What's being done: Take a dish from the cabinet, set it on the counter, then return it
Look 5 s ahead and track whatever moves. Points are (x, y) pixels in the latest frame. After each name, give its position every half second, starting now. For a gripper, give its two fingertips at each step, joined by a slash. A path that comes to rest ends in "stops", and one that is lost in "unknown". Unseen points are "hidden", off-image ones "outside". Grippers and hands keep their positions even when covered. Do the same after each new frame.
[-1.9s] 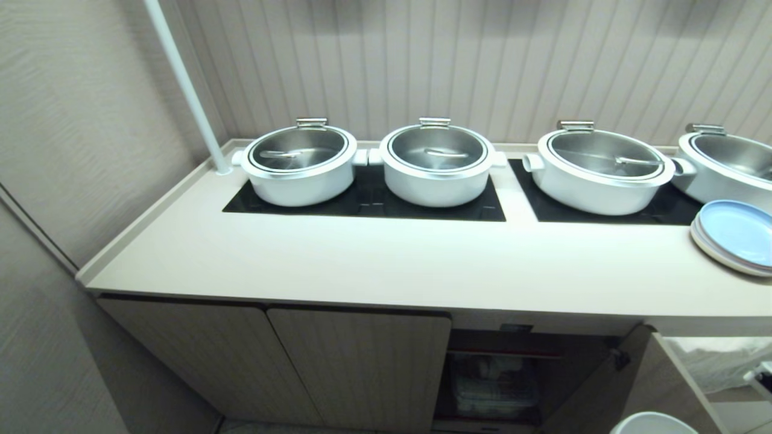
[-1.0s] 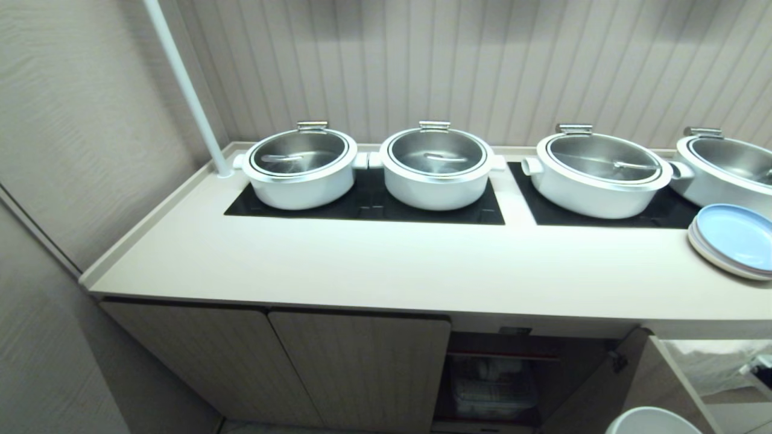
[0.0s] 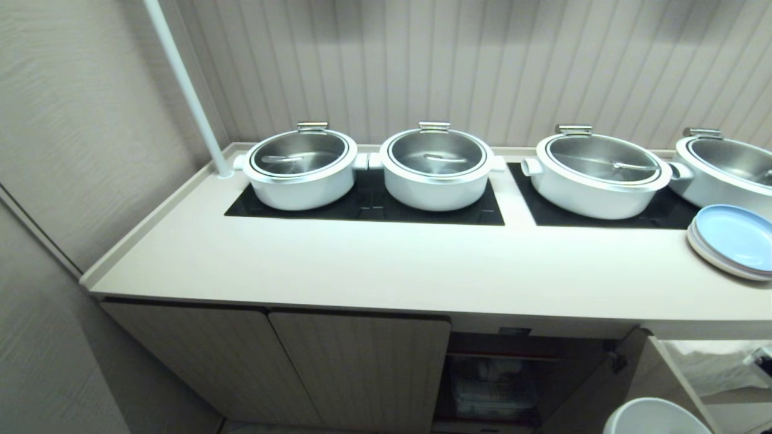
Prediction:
white bowl: (661, 433) (658, 423) (630, 346) (583, 261) (567, 240) (558, 238) (550, 244) (544, 251) (542, 258) stops
robot's right gripper: outside (671, 416)/(676, 416) (637, 333)/(642, 333) (592, 264)/(597, 266) (577, 247)/(581, 249) (568, 246)/(573, 248) (563, 253)/(568, 255) (559, 256)/(563, 257) (556, 263)/(560, 265) stops

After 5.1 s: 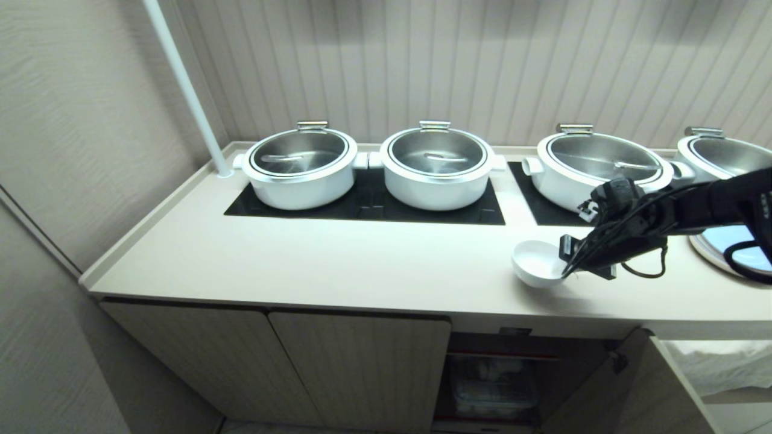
robot's right gripper: (556, 269)/(561, 271) (557, 271)/(561, 273) (557, 272)/(561, 274) (557, 273)/(561, 275) (557, 274)/(562, 276) (550, 272)/(569, 280) (542, 263)/(575, 277) (541, 256)/(580, 272) (544, 243)/(586, 260) (560, 234)/(586, 239) (586, 225)/(588, 225)

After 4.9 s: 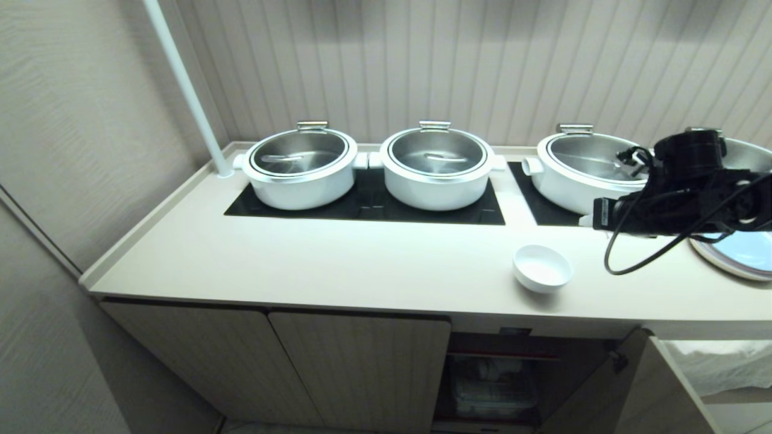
robot's right gripper: (583, 223)/(585, 224) (616, 244)/(618, 244) (684, 334)/(686, 333) (716, 394)/(718, 393) outside outside outside stops

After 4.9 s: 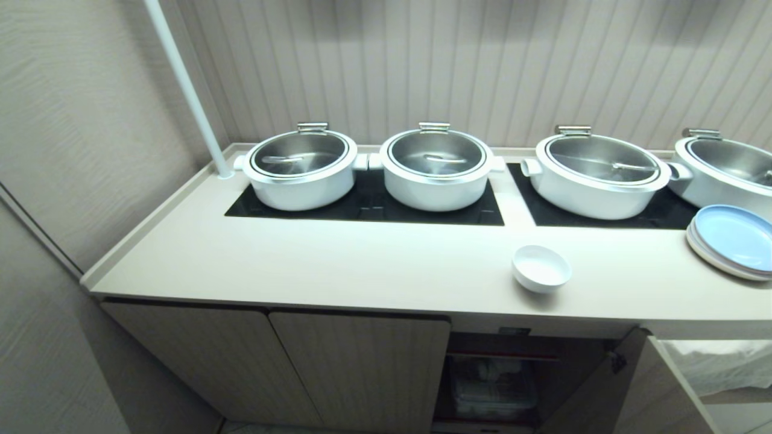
robot's right gripper: outside outside outside (726, 368)/(729, 367) (679, 342)/(681, 341) (648, 324)/(650, 323) (628, 299)/(630, 298) (621, 285)/(623, 284) (619, 274)/(620, 274) (613, 271)/(614, 270) (600, 277)/(625, 270)

